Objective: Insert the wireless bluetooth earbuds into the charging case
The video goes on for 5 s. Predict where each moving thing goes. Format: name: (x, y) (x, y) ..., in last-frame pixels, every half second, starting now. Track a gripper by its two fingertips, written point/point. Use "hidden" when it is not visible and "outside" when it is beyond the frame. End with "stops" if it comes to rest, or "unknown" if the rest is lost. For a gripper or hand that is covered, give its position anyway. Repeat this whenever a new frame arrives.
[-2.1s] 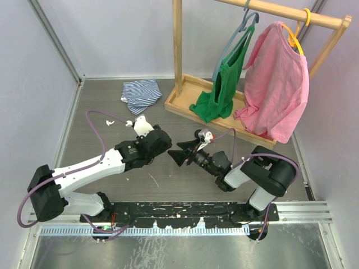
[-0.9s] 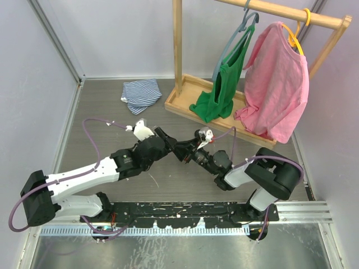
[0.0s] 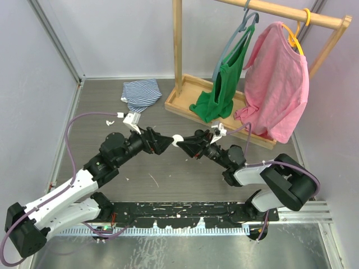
white charging case: (177, 140) (177, 142) (176, 145) (174, 147) (169, 154) (167, 157) (167, 158) (167, 159) (167, 159) (166, 158) (165, 156)
robot's left gripper: (161, 134)/(173, 138) (168, 138)/(174, 144) (173, 143)/(175, 146) (173, 146)/(174, 148) (165, 154)/(166, 156) (165, 157)/(166, 160) (165, 155)/(166, 159) (165, 157)/(166, 160) (162, 154)/(165, 162) (160, 149)/(164, 159) (155, 140)/(162, 151)
robot's right gripper: (178, 141)/(180, 138) (178, 143)/(179, 139) (177, 146)/(177, 142) (176, 153)/(175, 145) (176, 158)/(175, 144) (172, 165)/(170, 152) (168, 167)/(166, 157) (167, 165)/(166, 159) stops

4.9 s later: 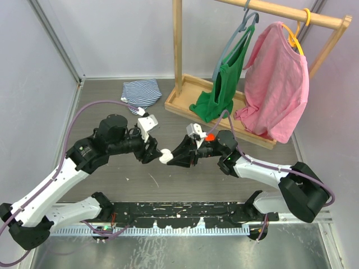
white charging case: (165, 156) (165, 155) (175, 149) (183, 144) (183, 143) (182, 144) stops
white earbud: hidden hidden hidden (108, 123) (108, 123) (108, 123) (108, 123) (109, 124) (115, 124) (121, 122) (129, 130)
white earbud: hidden hidden hidden (112, 123) (112, 123) (112, 123) (112, 123) (113, 124) (118, 124) (122, 124) hidden
robot's left gripper: (156, 142)/(162, 153) (150, 133)/(161, 146) (124, 121)/(141, 124) (101, 124)/(115, 117) (97, 119)/(106, 113) (101, 122)/(107, 118) (104, 124)/(108, 121) (106, 124)/(109, 123) (112, 124)/(115, 123) (122, 122)/(124, 122) (128, 127)/(130, 127)
robot's right gripper: (167, 163)/(166, 158) (167, 161)/(167, 156) (175, 155)/(177, 151) (182, 149)/(185, 145) stops

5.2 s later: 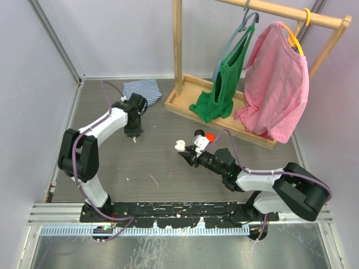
white charging case: (180, 146) (178, 148) (177, 148) (177, 149) (176, 150) (175, 150) stops
white earbud: (135, 140) (143, 150) (144, 154) hidden (146, 150) (147, 150) (154, 154) stops
robot's left gripper: (134, 137)/(136, 136) (142, 146)/(144, 146) (141, 154)/(146, 153) (142, 152)/(149, 150) (142, 148)/(146, 147) (146, 149)/(147, 148) (152, 154)/(154, 151) (149, 156)/(152, 153) (149, 156)/(152, 154) (153, 155)/(156, 153) (152, 155)/(154, 153)
robot's right gripper: (179, 152)/(182, 148) (178, 154)/(181, 150) (176, 154)/(179, 150) (176, 155)/(179, 151) (175, 156)/(178, 151) (175, 157)/(178, 152) stops

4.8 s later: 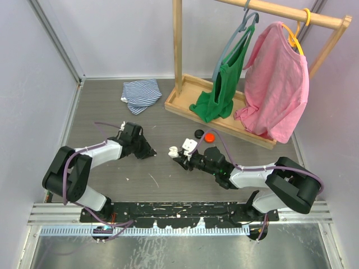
white earbud: (155, 155) (153, 156) (147, 160) (143, 161) stops
robot's left gripper: (153, 154)/(155, 153) (150, 157)/(152, 156) (142, 162)/(144, 159) (137, 163)/(139, 160) (137, 159)/(143, 155) (140, 155)/(147, 152) (147, 158)/(152, 156) (148, 163)/(153, 162) (142, 158)/(150, 156) (132, 162)/(145, 157) (135, 165)/(145, 161)

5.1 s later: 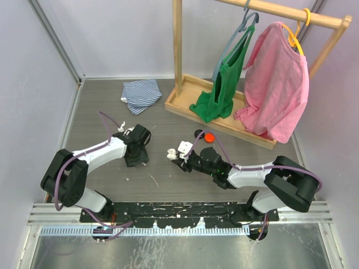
white charging case: (172, 154) (172, 154) (172, 154) (172, 155) (172, 154) (172, 152) (173, 150) (174, 147) (176, 147) stops
robot's left gripper: (135, 165)/(144, 162) (135, 165)/(143, 162) (139, 161)/(145, 159) (141, 161)/(144, 160) (144, 156)/(146, 156) (152, 146)/(154, 145) (162, 141)/(165, 142) (169, 140)/(172, 141) (175, 141)/(178, 142) (176, 143)/(178, 145) (178, 145)/(180, 147)

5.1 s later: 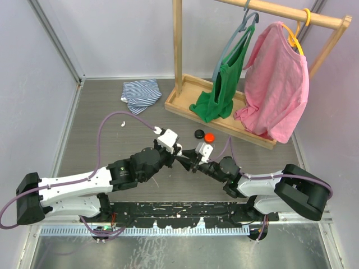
white earbud: (123, 124) (123, 124) (123, 124) (123, 124) hidden hidden (123, 124) (123, 125) (127, 133) (138, 155) (141, 168)
robot's left gripper: (178, 145)/(180, 147) (177, 145)/(179, 147) (175, 144)/(183, 150) (159, 138)/(176, 144) (127, 137)/(145, 133) (116, 133)/(129, 126) (118, 126)/(124, 121) (121, 126)/(124, 124) (127, 134)/(129, 133) (138, 154)/(141, 154) (137, 165)/(144, 164)

